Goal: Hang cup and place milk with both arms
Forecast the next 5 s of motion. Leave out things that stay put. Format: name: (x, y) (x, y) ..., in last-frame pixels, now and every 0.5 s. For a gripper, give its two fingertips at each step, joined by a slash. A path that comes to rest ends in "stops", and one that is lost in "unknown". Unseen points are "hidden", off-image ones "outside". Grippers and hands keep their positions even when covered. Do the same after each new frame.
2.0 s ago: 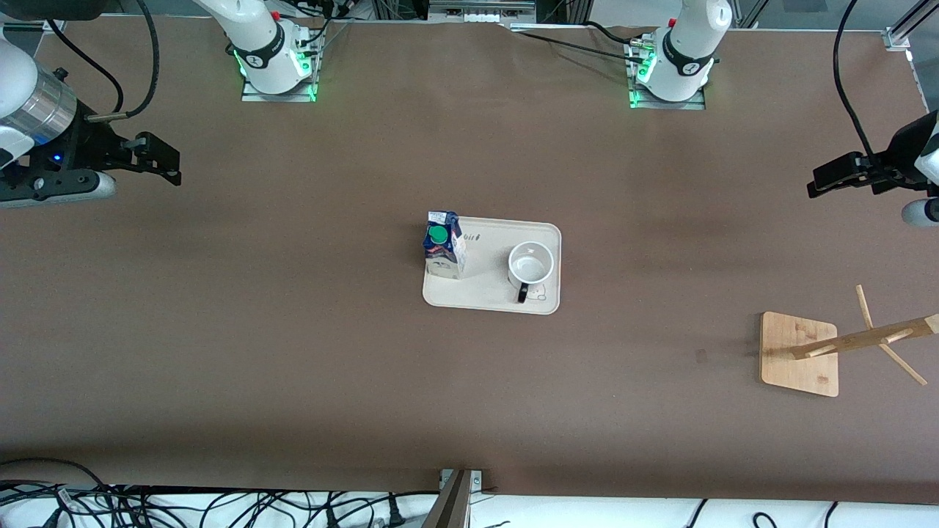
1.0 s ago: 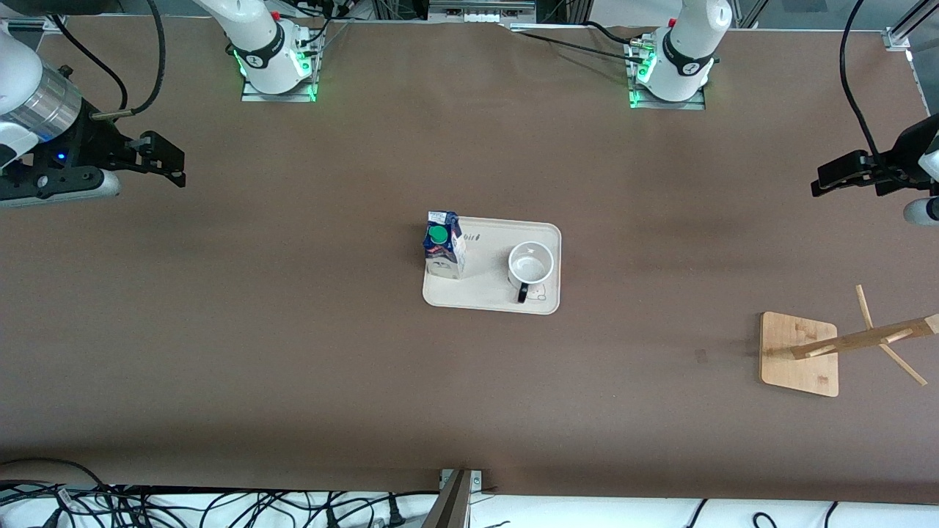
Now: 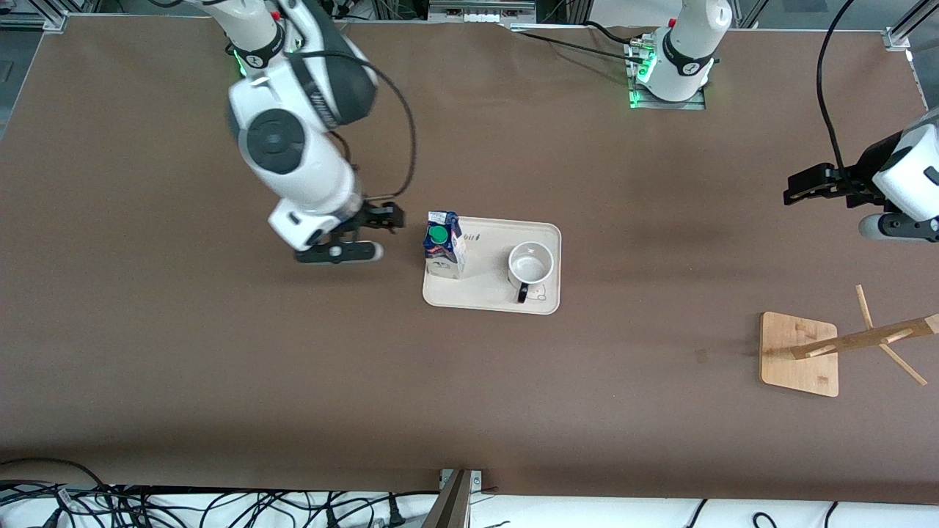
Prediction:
blue and white milk carton: (445, 245) (445, 245) (445, 245) (445, 245) (412, 255) (314, 268) (268, 263) stops
robot's left gripper: (787, 199)/(845, 202) (774, 211)/(830, 213) (774, 211)/(830, 214) (773, 212)/(828, 214) (769, 209)/(825, 212) (734, 205)/(787, 212) (675, 228)/(724, 240) (621, 263)/(667, 274) (560, 270)/(603, 274) (514, 259)/(555, 254) (484, 247)/(523, 244)
robot's right gripper: (341, 231)/(388, 229) (407, 220)/(450, 224) (420, 218)/(463, 222) (431, 224)/(456, 226) (403, 234)/(423, 236) (296, 245)/(317, 244) (245, 243)/(265, 241) (243, 241)/(267, 238) (228, 246)/(270, 241) (215, 239)/(261, 233) (155, 198)/(209, 189)

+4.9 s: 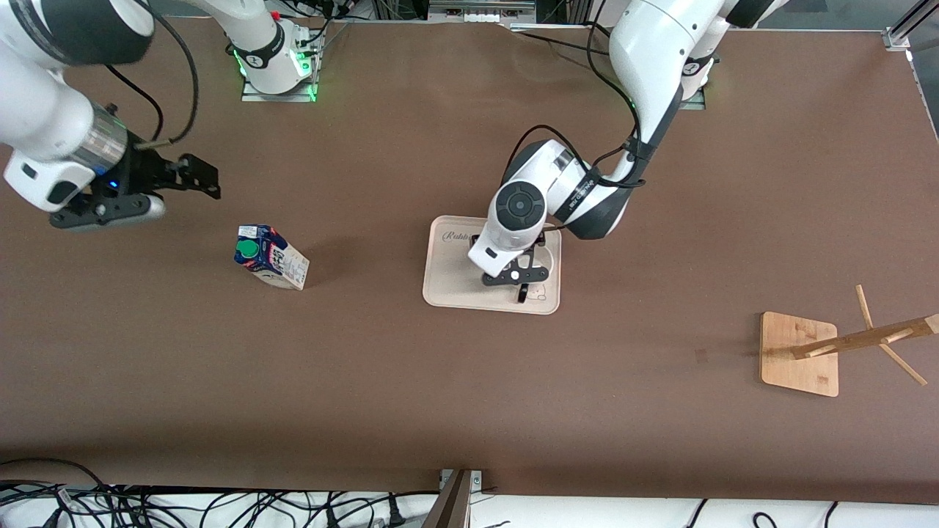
white smiley mug: (530, 267) (536, 261) (538, 260) (538, 260) (563, 265) (586, 261) (645, 288) (700, 301) (752, 309) (802, 313) (832, 318)
robot's left gripper: (487, 250)/(526, 246) (480, 238)/(518, 243) (492, 247)/(531, 254) (506, 251)/(527, 255) (532, 264)/(534, 264) (549, 247)/(552, 247) (614, 285)/(617, 286) (693, 317)/(697, 317) (720, 298)/(724, 298) (772, 300)/(776, 301) (808, 302)/(812, 302)
robot's right gripper: (166, 205)/(218, 196) (139, 196)/(196, 186) (147, 209)/(203, 201) (137, 207)/(193, 200) (134, 204)/(190, 196) (122, 212)/(180, 204) (118, 216)/(176, 209) (113, 218)/(171, 212) stops

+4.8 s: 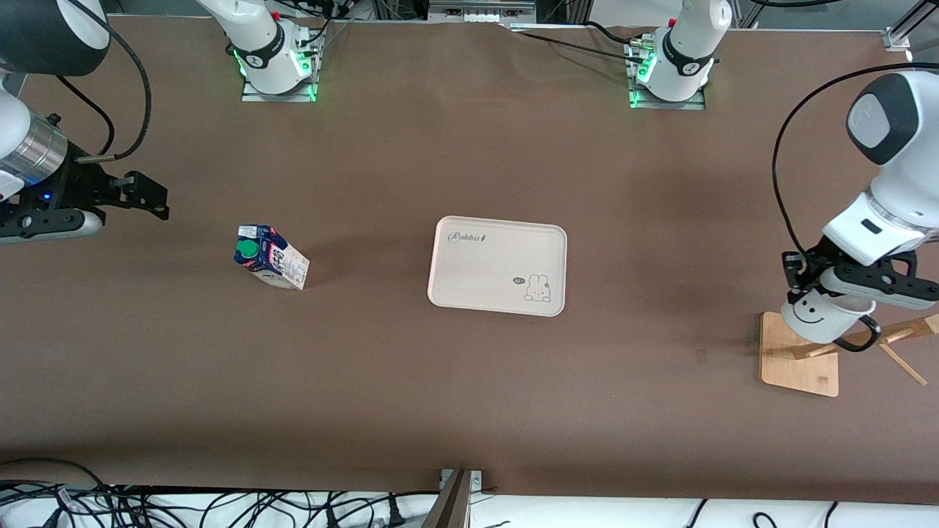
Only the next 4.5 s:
white smiley mug: (827, 314) (838, 324) (849, 333) (868, 339) (864, 344) stops
robot's left gripper: (794, 301)/(797, 301) (814, 303)/(817, 304) (815, 304)/(820, 305) (791, 282)/(832, 289) (804, 234)/(858, 244) (793, 222)/(848, 232) (808, 202)/(865, 203) (801, 189)/(859, 192) (795, 179)/(855, 183) (796, 177)/(856, 181)

